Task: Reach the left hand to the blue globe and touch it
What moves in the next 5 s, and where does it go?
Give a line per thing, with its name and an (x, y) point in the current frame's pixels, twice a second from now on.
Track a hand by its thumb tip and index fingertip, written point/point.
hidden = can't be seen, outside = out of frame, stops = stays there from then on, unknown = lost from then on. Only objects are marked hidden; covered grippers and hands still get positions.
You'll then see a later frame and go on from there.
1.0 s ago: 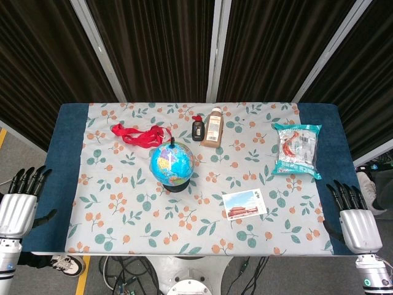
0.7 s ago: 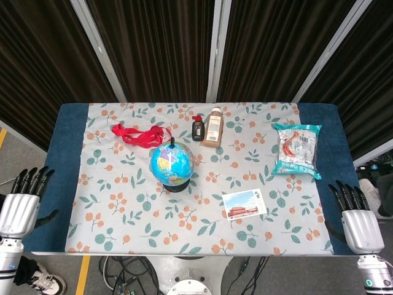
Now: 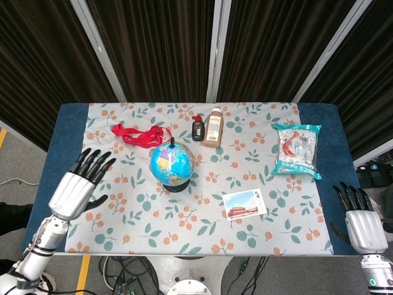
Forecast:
left robot hand: (107, 196)/(115, 159) (150, 199)/(173, 169) (160, 199)/(185, 171) (155, 198)/(179, 170) (146, 198)/(168, 168) (131, 194)/(149, 162) (157, 197)/(181, 170) (160, 197)/(185, 170) (154, 198)/(177, 170) (126, 198)/(144, 167) (71, 207)/(74, 169)

